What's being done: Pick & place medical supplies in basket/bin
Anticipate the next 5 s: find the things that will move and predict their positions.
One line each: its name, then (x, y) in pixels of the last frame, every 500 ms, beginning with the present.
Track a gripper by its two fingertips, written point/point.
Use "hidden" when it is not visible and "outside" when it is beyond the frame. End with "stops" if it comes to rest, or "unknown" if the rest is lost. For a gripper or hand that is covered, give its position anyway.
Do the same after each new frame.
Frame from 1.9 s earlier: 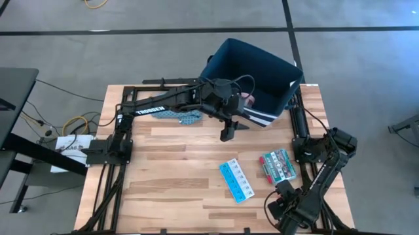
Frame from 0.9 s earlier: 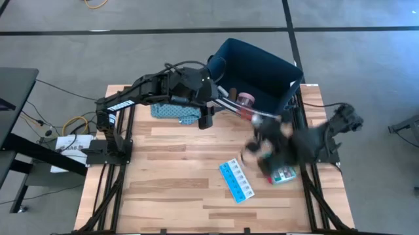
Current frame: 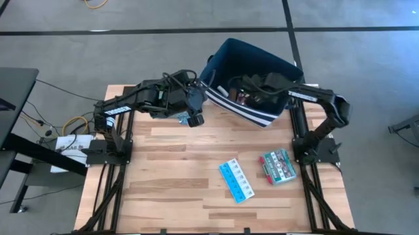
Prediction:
robot's left gripper: (199, 90)/(203, 100) (197, 91)/(201, 101) (191, 102)/(195, 112) (183, 129)/(187, 139) stops
robot's right gripper: (261, 94)/(267, 89) (261, 96)/(267, 88) (263, 95)/(271, 86) (276, 134)/(282, 125) (268, 161)/(276, 154) (257, 174)/(265, 167) (257, 176)/(265, 169) (258, 175)/(266, 169) stops

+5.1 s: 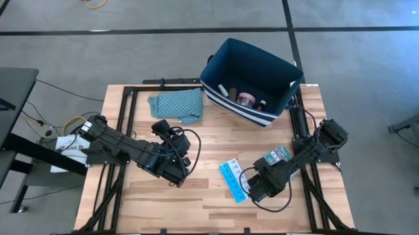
teal first aid case with red latches: (280, 164) (280, 163) (265, 165) (245, 144) (258, 88) (267, 80) (256, 93) (257, 94) (255, 89) (250, 88) (242, 93)
navy fabric basket with white stripes: (251, 82) (251, 82) (251, 82) (251, 82) (251, 82) (251, 82) (239, 83) (245, 77) stops
robot's left gripper: (180, 130)/(185, 138) (180, 130)/(185, 138) (180, 130)/(186, 138) (180, 130)/(185, 139) (180, 134)/(185, 143) (179, 139)/(184, 148) (179, 141)/(183, 150) stops
robot's right gripper: (261, 177)/(270, 172) (265, 175)/(269, 172) (258, 180)/(258, 180) (238, 166)/(238, 165) (255, 95)/(255, 95) (264, 91)/(264, 90) (246, 101)/(247, 99) (253, 103)/(255, 99) (249, 95)/(253, 89) (244, 82)/(248, 78) (247, 75)/(251, 71)

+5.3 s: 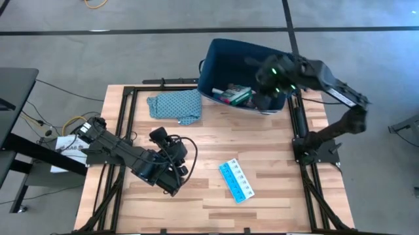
blue and white pill organizer: (236, 180) (236, 180) (236, 180) (236, 180) (236, 180) (236, 180) (234, 178) (230, 177) stops
robot's left gripper: (179, 139)/(184, 148) (174, 131)/(180, 140) (185, 143)/(189, 153) (212, 168)/(212, 170) (223, 175)/(223, 175) (229, 176)/(229, 176) (225, 170)/(225, 170) (219, 168)/(219, 168) (219, 175)/(219, 175) (215, 173)/(215, 173) (215, 175)/(215, 175)
robot's right gripper: (251, 94)/(255, 90) (263, 134)/(266, 126) (274, 158)/(274, 148) (274, 164)/(275, 156) (253, 181)/(256, 175) (246, 179)/(251, 173) (239, 180)/(243, 174) (237, 181)/(242, 175) (234, 182)/(239, 176) stops

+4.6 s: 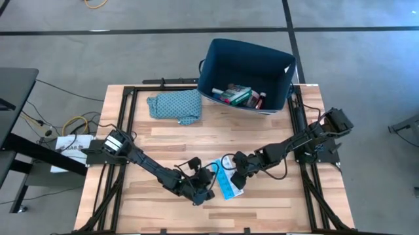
blue and white pill organizer: (227, 178) (228, 178) (228, 180) (227, 181) (229, 182) (228, 184) (230, 185) (228, 176) (234, 141) (259, 70) (249, 68)
robot's left gripper: (215, 173)/(215, 173) (215, 175)/(215, 175) (215, 177)/(215, 177) (218, 178)/(218, 178) (217, 180)/(217, 180) (214, 182)/(214, 182) (223, 182)/(223, 182) (216, 176)/(216, 176) (199, 153)/(199, 153) (173, 115)/(173, 115) (173, 107)/(173, 107)
robot's right gripper: (233, 180)/(237, 174) (232, 181)/(236, 175) (236, 185)/(241, 179) (233, 184)/(238, 179) (233, 185)/(238, 180) (228, 185)/(233, 182) (223, 190)/(227, 187) (225, 189)/(226, 186) (226, 150)/(226, 143) (251, 77)/(257, 73) (244, 76)/(250, 73)

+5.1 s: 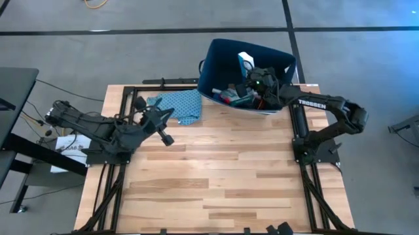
blue and white pill organizer: (247, 68) (230, 78) (238, 83) stops
robot's left gripper: (175, 108)/(175, 108) (183, 123)/(183, 123) (186, 131)/(186, 131) (186, 131)/(186, 131) (186, 131)/(186, 131) (186, 131)/(186, 131) (175, 130)/(175, 130) (153, 131)/(153, 131) (138, 145)/(138, 145) (150, 152)/(150, 152) (153, 150)/(153, 150)
robot's right gripper: (244, 77)/(249, 74) (240, 82)/(248, 77) (233, 75)/(241, 69) (238, 89)/(244, 79) (255, 116)/(258, 105) (268, 131)/(268, 119) (263, 149)/(261, 137) (270, 151)/(267, 140) (272, 151)/(269, 140) (270, 151)/(267, 141) (268, 146)/(266, 135)

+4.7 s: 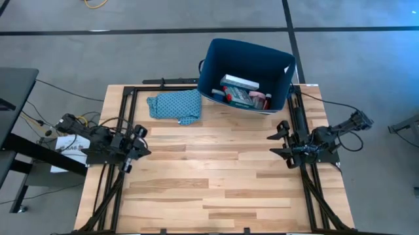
robot's left gripper: (151, 153)/(151, 153) (154, 151)/(154, 151) (158, 155)/(158, 155) stops
robot's right gripper: (269, 149)/(267, 139) (263, 143)/(263, 133) stops

